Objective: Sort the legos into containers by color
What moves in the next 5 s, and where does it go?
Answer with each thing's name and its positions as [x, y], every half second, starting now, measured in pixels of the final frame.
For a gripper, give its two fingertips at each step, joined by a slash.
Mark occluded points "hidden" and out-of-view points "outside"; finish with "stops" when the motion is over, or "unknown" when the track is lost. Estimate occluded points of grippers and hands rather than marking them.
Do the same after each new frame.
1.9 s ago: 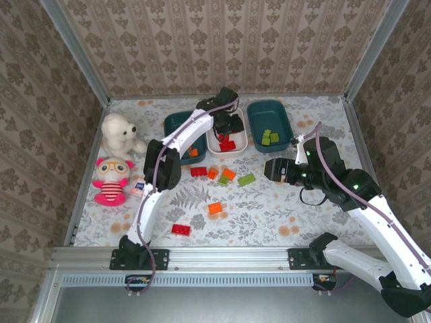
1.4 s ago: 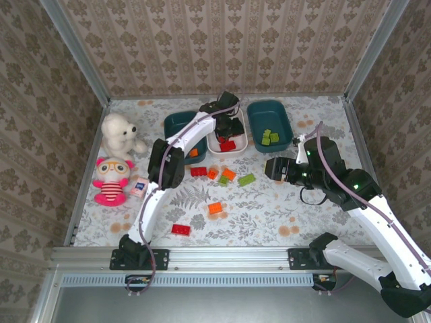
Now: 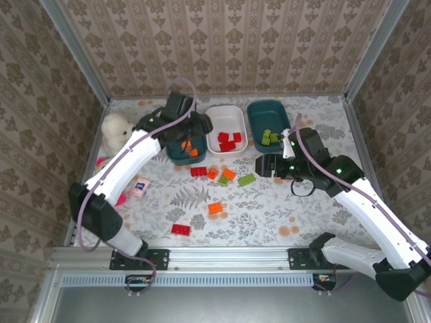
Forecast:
long red lego brick: [181, 229] [181, 229] [181, 229] [181, 229] hidden hidden [223, 122] [217, 127] [213, 130] stops
robot's left gripper: [190, 132]/[207, 126] [142, 175]/[158, 164] [120, 185]/[136, 173] [107, 189]/[123, 176] [109, 188]/[125, 175] [148, 177]/[164, 168] [167, 170]/[182, 162] [170, 167]/[186, 160] [173, 163]/[189, 156] [172, 159]/[187, 152] [185, 172]/[202, 167]
robot's right gripper: [257, 165]/[276, 166] [220, 185]/[237, 178] [187, 229]/[197, 211] [177, 238]/[185, 220] [183, 228]/[186, 221] [208, 140]/[215, 137] [222, 120]/[229, 120] [213, 126]/[220, 127] [210, 126]/[223, 128] [221, 104]/[236, 104] [238, 164]/[255, 162]

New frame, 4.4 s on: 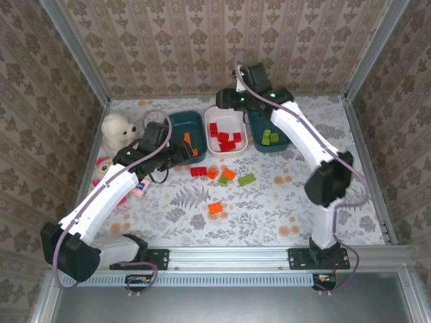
orange lego brick: [215, 208] [215, 208] [215, 208] [215, 208] [215, 208] hidden hidden hidden hidden [186, 130] [186, 130]
robot's left gripper: [173, 159]/[188, 152] [178, 163]/[194, 157] [199, 203]/[222, 201] [206, 210]/[225, 206] [209, 208]/[220, 206] [188, 158]/[199, 154] [177, 130]/[186, 125] [174, 130]/[182, 124] [177, 130]/[184, 125] [178, 131]/[191, 123] [161, 97]/[178, 85]
robot's right gripper: [218, 101]/[233, 102] [234, 152]/[250, 150] [248, 183]/[266, 181] [251, 188]/[269, 186] [251, 189]/[269, 186] [249, 186]/[267, 184] [244, 179]/[263, 177] [243, 179]/[262, 177] [249, 176]/[268, 175] [250, 177]/[269, 176] [248, 158]/[268, 158]

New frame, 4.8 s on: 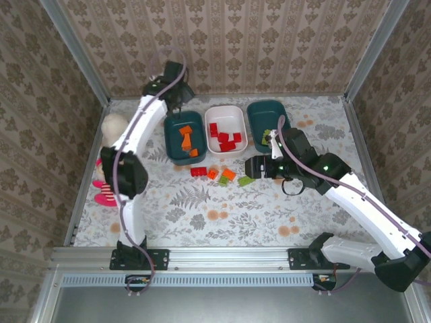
long green lego brick: [246, 180] [246, 180] [246, 180] [246, 180] [246, 180] [246, 180] [265, 133] [262, 120] [260, 128] stops
robot's left gripper: [171, 107]/[186, 96] [164, 133]/[181, 126] [170, 176]/[186, 172] [168, 177]/[184, 173] [168, 178]/[184, 174] [170, 176]/[186, 172] [184, 167]/[200, 164] [193, 154]/[208, 151] [193, 154]/[209, 151] [212, 156]/[230, 158] [220, 166]/[238, 174]
robot's right gripper: [247, 167]/[267, 166] [252, 153]/[272, 155] [242, 172]/[259, 178] [242, 173]/[255, 182] [243, 174]/[253, 183] [246, 176]/[250, 181] [265, 127]/[270, 131] [260, 117]/[265, 120] [256, 122]/[268, 127] [263, 111]/[279, 118] [273, 169]/[290, 176]

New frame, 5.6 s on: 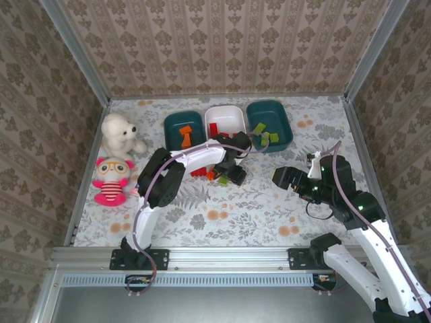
robot's left gripper: [223, 175]/[237, 182] [224, 165]/[234, 170] [190, 127]/[200, 128] [189, 132]/[198, 133] [188, 131]/[199, 133] [184, 130]/[200, 131] [169, 115]/[186, 111] [158, 186]/[171, 176] [150, 198]/[162, 187] stops
robot's right gripper: [273, 175]/[291, 185] [272, 175]/[290, 185] [267, 172]/[286, 181] [267, 171]/[286, 180] [266, 169]/[285, 179] [263, 167]/[282, 176] [243, 166]/[262, 166] [208, 182]/[222, 171] [199, 178]/[212, 163] [193, 175]/[204, 162] [191, 181]/[198, 172]

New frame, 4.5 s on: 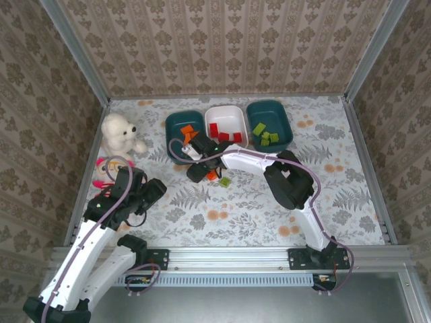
robot's left gripper: [150, 200]/[162, 188] [150, 199]/[162, 188] [150, 199]/[162, 188] [151, 198]/[163, 187] [174, 179]/[187, 171] [184, 171]/[198, 165] [188, 169]/[202, 164] [191, 170]/[206, 166] [200, 173]/[217, 172] [204, 175]/[221, 177] [204, 174]/[217, 176]
robot's right gripper: [193, 175]/[204, 163] [191, 181]/[198, 172] [197, 179]/[200, 174] [193, 171]/[196, 167] [217, 122]/[222, 121] [219, 122]/[224, 122] [219, 123]/[230, 122] [230, 101]/[244, 101] [252, 155]/[269, 153] [259, 163]/[276, 162] [260, 165]/[277, 164]

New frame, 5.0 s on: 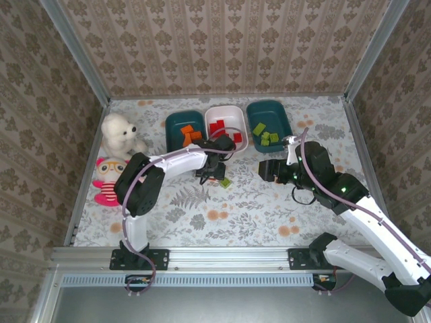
small orange lego brick: [212, 176] hidden hidden hidden [178, 133] [180, 137] [180, 139] [180, 139] [180, 139] [180, 139] hidden
small green lego brick: [226, 182] [236, 189] [247, 196] [258, 203] [258, 203] [258, 203] [258, 203] [258, 203] [258, 203] [258, 203] hidden
robot's left gripper: [204, 174]/[217, 176] [207, 175]/[217, 177] [208, 164]/[214, 165] [182, 127]/[188, 126] [174, 134]/[180, 133] [175, 138]/[182, 136] [172, 130]/[184, 128] [177, 140]/[195, 136] [182, 177]/[199, 175] [189, 179]/[206, 177] [200, 151]/[216, 147]
robot's right gripper: [260, 165]/[277, 164] [259, 165]/[276, 164] [259, 165]/[276, 164] [256, 166]/[272, 165] [261, 167]/[278, 166] [262, 169]/[279, 169] [261, 176]/[279, 175] [253, 194]/[271, 192] [252, 205]/[265, 204] [255, 202]/[262, 201] [256, 128]/[264, 129]

